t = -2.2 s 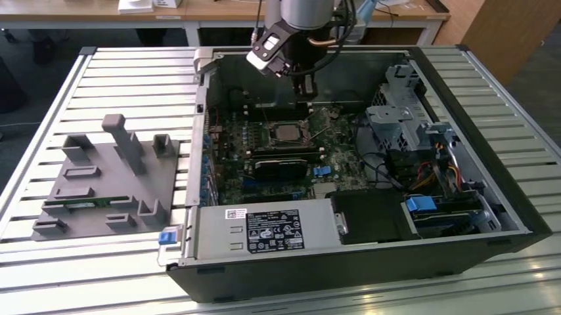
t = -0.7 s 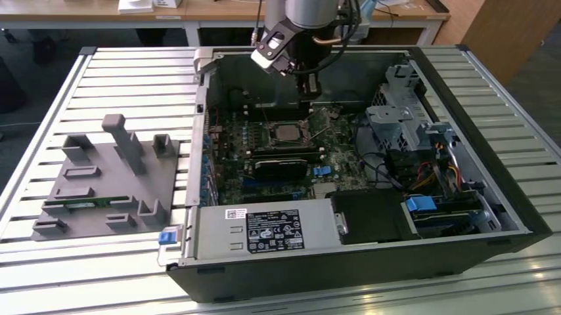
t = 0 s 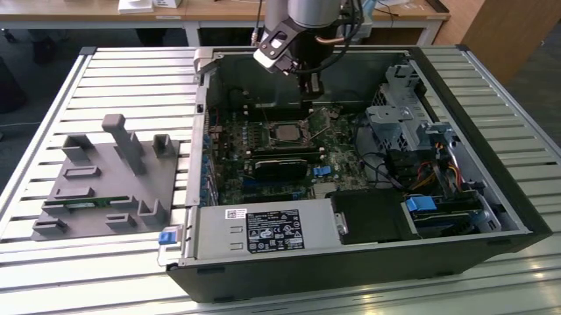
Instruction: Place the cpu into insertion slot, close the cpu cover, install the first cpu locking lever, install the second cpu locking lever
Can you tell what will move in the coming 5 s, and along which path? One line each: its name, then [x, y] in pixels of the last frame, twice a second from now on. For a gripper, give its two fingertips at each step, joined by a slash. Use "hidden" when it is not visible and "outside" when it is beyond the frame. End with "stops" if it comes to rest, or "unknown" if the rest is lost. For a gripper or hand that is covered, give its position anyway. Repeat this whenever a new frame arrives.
gripper: [306, 113]/[306, 113] [310, 113]/[310, 113] [312, 113]/[312, 113] [314, 113]/[314, 113] [316, 113]/[316, 113] [318, 113]/[317, 113] [333, 112]/[333, 112] stops

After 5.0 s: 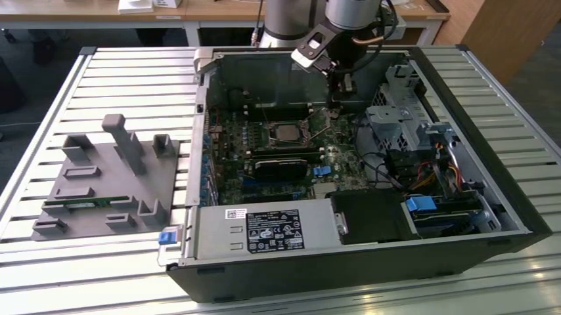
gripper: [333, 113]/[332, 110] [338, 123]/[328, 93] [337, 122]/[329, 95] [336, 121]/[329, 99] [335, 119]/[330, 103] [334, 117]/[331, 107] [333, 113]/[332, 111] stops

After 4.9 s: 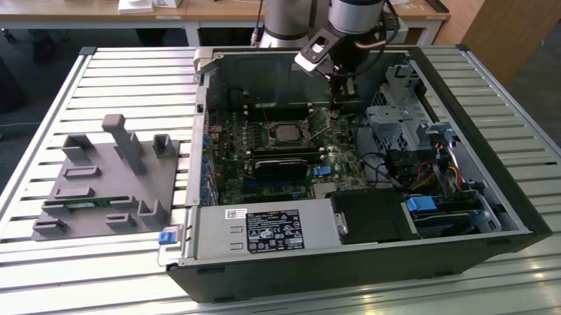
metal CPU socket cover: [317, 123] [317, 123] [317, 123] [317, 123] [317, 123] [317, 123] [315, 123] [311, 122] [306, 122] [297, 127] [288, 132]
gripper: [334, 114]/[334, 114] [335, 115]/[335, 115] [335, 116]/[335, 116] [335, 117]/[335, 117] [336, 118]/[336, 117] [336, 119]/[336, 119] [334, 120]/[333, 120] [326, 120]/[326, 120] [318, 121]/[317, 121] [310, 121]/[310, 121] [308, 122]/[308, 122]

